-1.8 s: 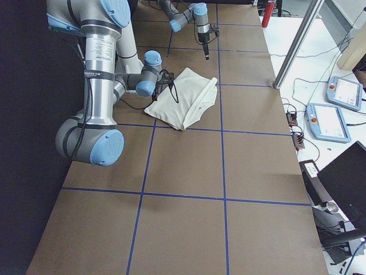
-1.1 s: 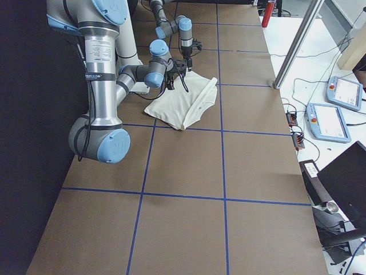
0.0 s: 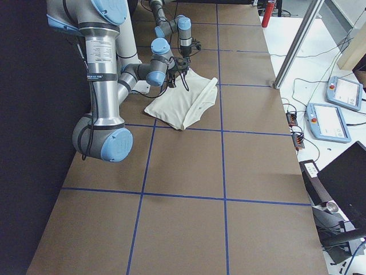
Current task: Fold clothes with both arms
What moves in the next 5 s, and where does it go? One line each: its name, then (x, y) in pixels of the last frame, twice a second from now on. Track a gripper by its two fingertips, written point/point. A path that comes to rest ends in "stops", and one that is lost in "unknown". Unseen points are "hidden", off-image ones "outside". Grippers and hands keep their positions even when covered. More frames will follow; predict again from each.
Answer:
cream folded shirt: (185, 99) (198, 92) (210, 85) stops
robot's left gripper: (188, 70)/(188, 70) (211, 64)/(211, 64) (236, 65)/(236, 65) (241, 66)/(241, 67) (240, 61)/(241, 68) (231, 55)/(231, 61) (227, 51)/(226, 57) stops
robot's right gripper: (177, 73)/(175, 86) (179, 74)/(177, 88) (181, 76)/(179, 90) (182, 76)/(180, 90) (187, 81)/(184, 94) (191, 87)/(189, 98) (188, 86)/(188, 96) (184, 90)/(184, 98) (183, 92)/(183, 101) (183, 94)/(183, 102) (185, 101)/(185, 110)

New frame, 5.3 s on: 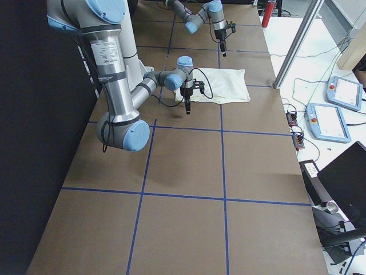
robot's left gripper: (225, 52)/(225, 57) (225, 52)/(224, 57) (224, 52)/(224, 57) (224, 52)/(224, 57) (225, 52)/(224, 57) (225, 52)/(224, 57) (215, 56)/(215, 60) (191, 59)/(193, 63) (177, 66)/(181, 71) (178, 68)/(182, 72) (181, 70)/(181, 70)
robot's right gripper: (188, 104)/(189, 113) (204, 94)/(205, 103) (217, 90)/(217, 98) (216, 92)/(217, 100) (211, 97)/(211, 106) (212, 100)/(212, 109) (212, 87)/(212, 97) (200, 76)/(199, 88) (196, 74)/(194, 86) stops

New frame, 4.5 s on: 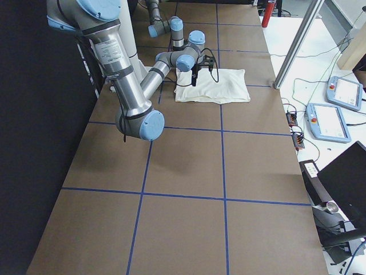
cream folded shirt: (213, 86) (213, 86) (213, 86) (213, 86) (213, 86) (213, 85) (213, 85) (213, 85) (209, 85) (205, 84) (204, 84)
robot's left gripper: (178, 68)/(182, 72) (181, 70)/(181, 70) (181, 67)/(182, 67) (183, 65)/(183, 65) (183, 65)/(184, 65) (184, 65)/(184, 65) (184, 65)/(184, 65) (184, 65)/(184, 65) (184, 64)/(184, 64) (179, 61)/(179, 61) (170, 60)/(170, 60)
robot's right gripper: (196, 75)/(194, 86) (194, 75)/(193, 86) (190, 77)/(187, 88) (185, 82)/(178, 91) (184, 88)/(177, 96) (183, 91)/(175, 98) (182, 92)/(175, 98) (181, 94)/(177, 97) (182, 91)/(181, 92) (176, 87)/(176, 88) (168, 84)/(168, 85)

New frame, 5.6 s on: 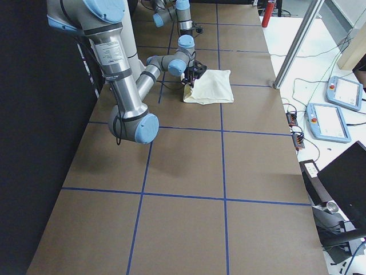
cream folded shirt: (208, 85) (213, 85) (218, 86) (222, 87) stops
robot's left gripper: (191, 60)/(191, 60) (212, 62)/(213, 62) (219, 63)/(219, 63) (223, 63)/(224, 63) (234, 60)/(236, 61) (233, 55)/(239, 58) (227, 51)/(231, 52) (236, 26)/(237, 29) outside outside outside
robot's right gripper: (192, 85)/(191, 85) (217, 88)/(216, 88) (226, 88)/(225, 89) (233, 87)/(233, 87) (241, 87)/(236, 92) (245, 82)/(238, 91) (250, 89)/(245, 99) (250, 126)/(252, 139) (230, 172)/(234, 191) (211, 189)/(213, 211) (203, 192)/(204, 214)

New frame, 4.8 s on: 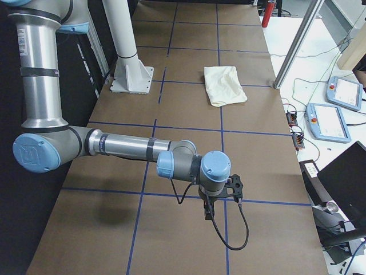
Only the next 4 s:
robot's right gripper: (206, 191)/(208, 214) (202, 192)/(202, 214) (197, 193)/(196, 215) (208, 175)/(206, 195) (208, 172)/(207, 191) (208, 172)/(206, 191) stops

